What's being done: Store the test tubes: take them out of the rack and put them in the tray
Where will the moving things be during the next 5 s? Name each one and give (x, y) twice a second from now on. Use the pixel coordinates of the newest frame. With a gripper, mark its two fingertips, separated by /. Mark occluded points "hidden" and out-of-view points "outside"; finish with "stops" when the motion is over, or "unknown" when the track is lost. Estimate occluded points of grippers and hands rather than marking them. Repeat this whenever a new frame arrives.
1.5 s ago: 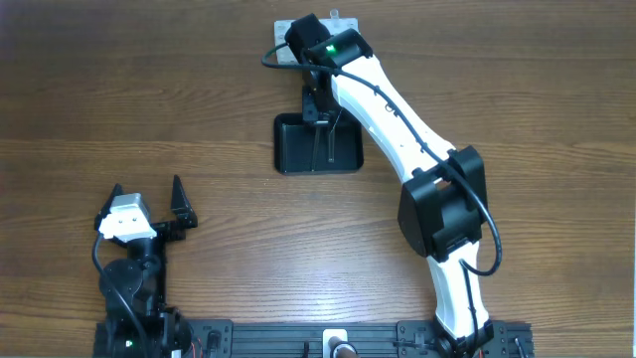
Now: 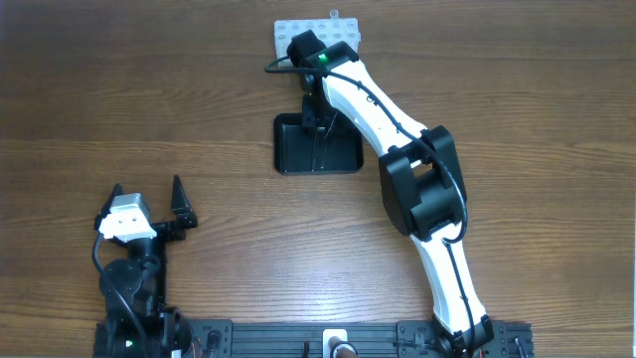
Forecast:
clear test tube: (326, 142) (332, 145) (337, 148) stops
robot's right gripper: (325, 130)/(338, 130) (321, 58)/(349, 61) (332, 2)/(375, 3) (315, 15)/(354, 5) (313, 16)/(350, 6) (321, 18)/(343, 12) (326, 17)/(340, 14) outside outside (308, 12)/(347, 3) (315, 11)/(353, 7)

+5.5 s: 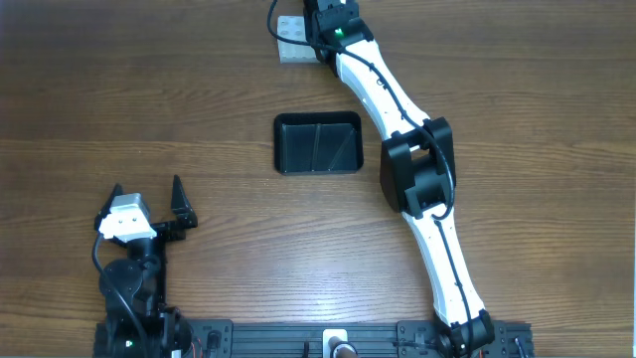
robot's right gripper: (327, 12)/(342, 11) (332, 12)/(339, 11) (333, 13)/(341, 12) outside (317, 3)/outside (314, 12)/(354, 8) (314, 17)/(351, 13) (332, 16)/(334, 16) (332, 17)/(335, 16) (335, 4)/(338, 4) (341, 2)/(344, 2)

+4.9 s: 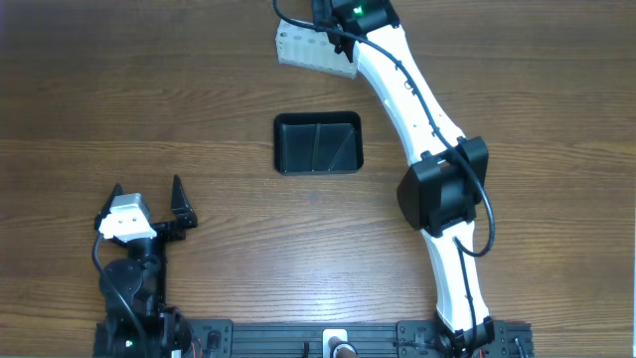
clear test tube: hidden (340, 75) (339, 97) (332, 122) (326, 136) (326, 144) (331, 146) (335, 147) stops
robot's right gripper: (340, 2)/(343, 1) (342, 27)/(345, 27) (338, 77)/(341, 77) (327, 103)/(330, 103) (325, 115)/(328, 115) (324, 126)/(330, 125) (312, 133)/(335, 133) (332, 111)/(387, 98) (425, 175)/(490, 166) (433, 149)/(495, 139) (441, 177)/(497, 175)

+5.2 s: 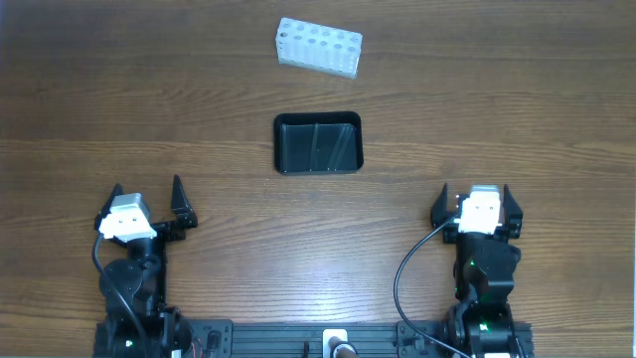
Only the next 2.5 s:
robot's right gripper: (449, 185)/(503, 186) (456, 181)/(513, 184) (442, 182)/(498, 182) (436, 183)/(490, 181) stops

